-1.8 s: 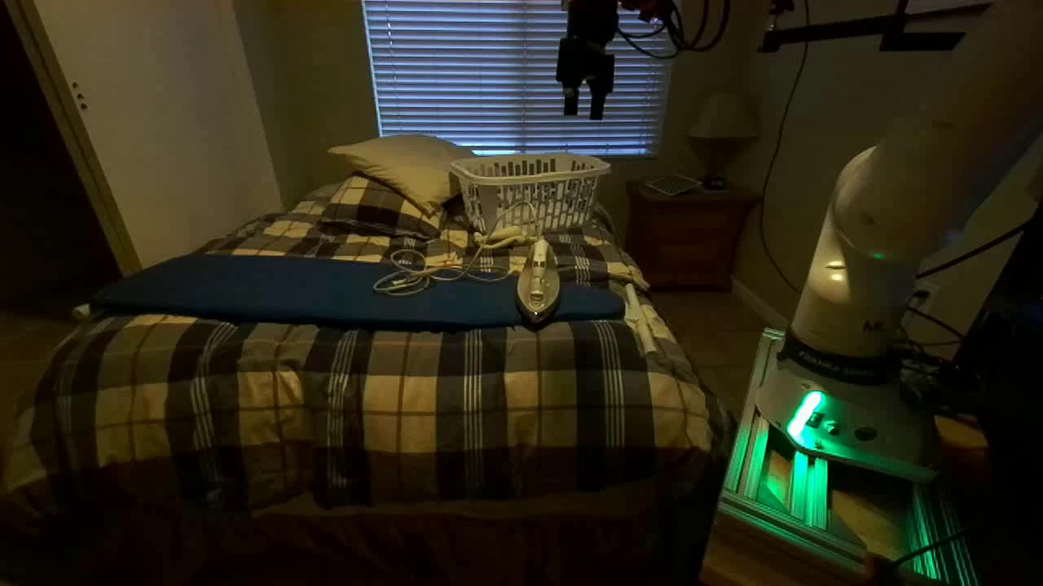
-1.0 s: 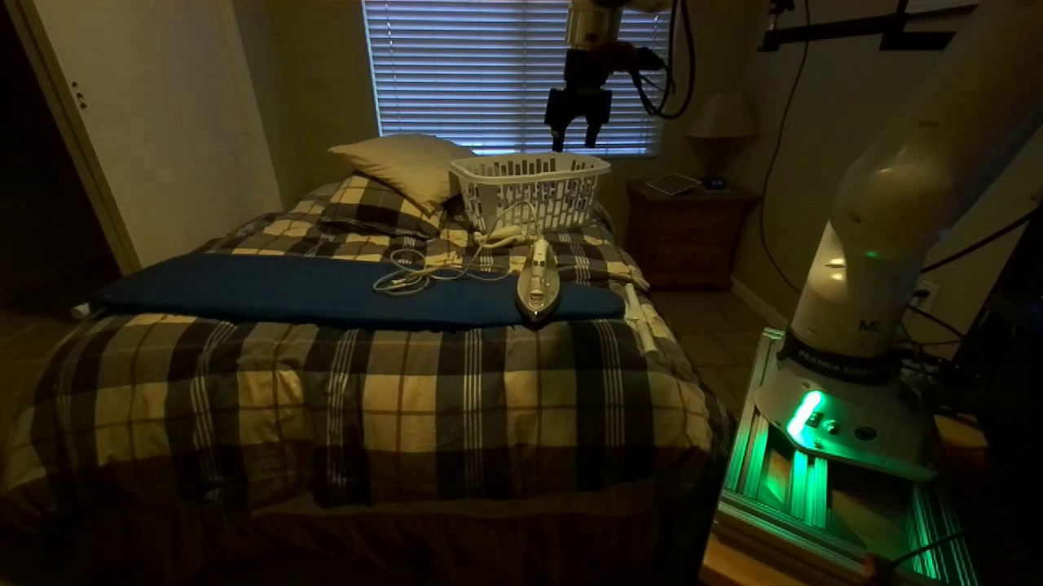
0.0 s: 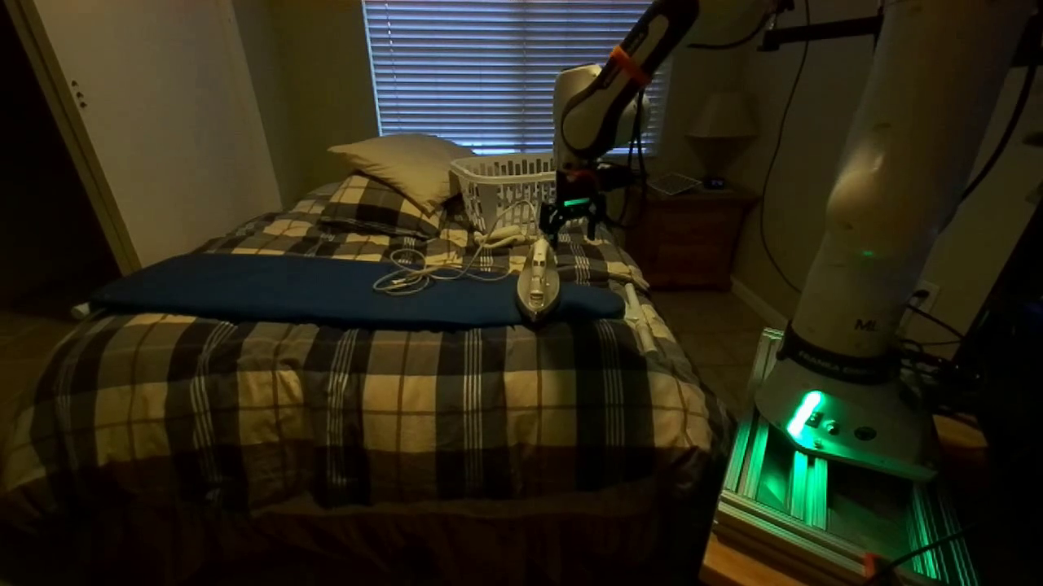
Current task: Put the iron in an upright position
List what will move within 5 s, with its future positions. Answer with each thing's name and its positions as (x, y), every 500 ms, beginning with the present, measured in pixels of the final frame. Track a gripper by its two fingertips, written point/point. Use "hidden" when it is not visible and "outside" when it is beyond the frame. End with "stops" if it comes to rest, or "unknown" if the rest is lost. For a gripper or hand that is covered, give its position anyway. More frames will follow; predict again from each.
gripper: (590, 239)/(556, 247) (576, 252)/(543, 261) (564, 261)/(531, 268) (553, 270)/(532, 275) (550, 270)/(535, 273) (553, 270)/(538, 274) (554, 263)/(533, 268) (554, 261)/(527, 267) (557, 270)/(546, 274) (566, 278)/(563, 278) (557, 272)/(557, 272)

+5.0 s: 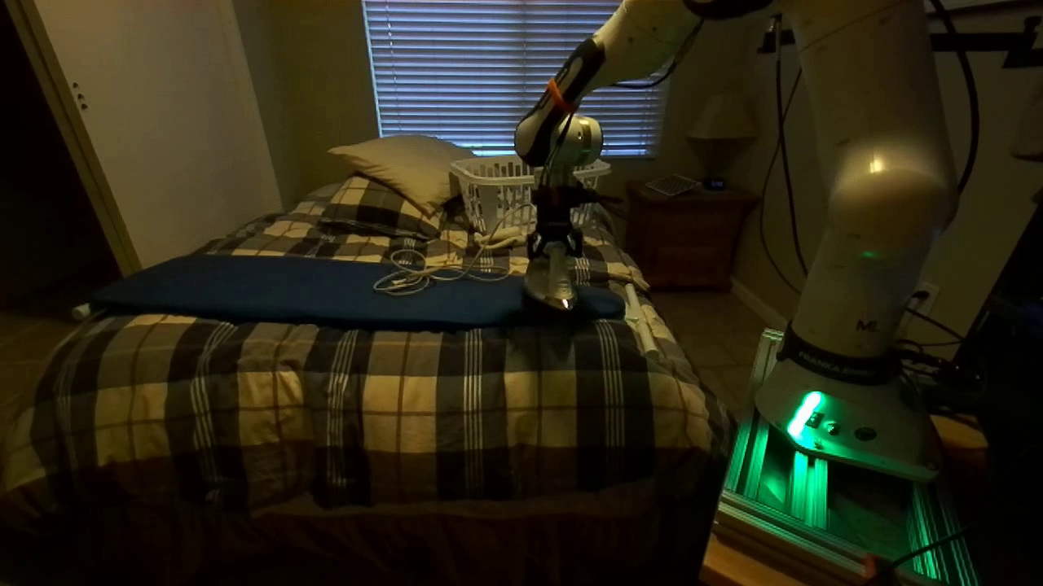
white clothes iron: (551, 277) (549, 276) (547, 275) (545, 272) (541, 264) (538, 261) (534, 265) (532, 267) (533, 267) (541, 270) (546, 270)
gripper: (557, 272)/(557, 272) (552, 268)/(552, 268) (552, 273)/(552, 273) (546, 269)/(546, 269) (545, 264)/(545, 264) (544, 254)/(544, 254) (540, 251)/(540, 251) (537, 258)/(537, 258) (541, 258)/(541, 258) (544, 261)/(544, 261) (542, 271)/(542, 271)

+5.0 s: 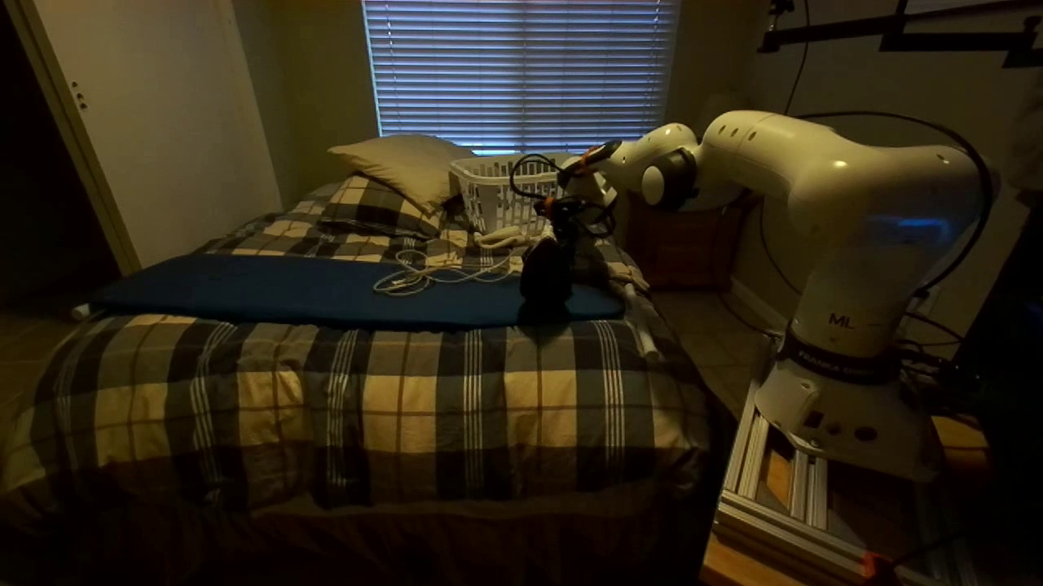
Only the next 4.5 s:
gripper: (542, 271)/(542, 271) (535, 276)/(535, 276) (535, 277)/(535, 277) (544, 278)/(534, 278) (559, 280)/(536, 280) (567, 275)/(540, 273) (576, 256)/(546, 254) (576, 223)/(545, 220) (552, 191)/(523, 188) (544, 180)/(514, 182)

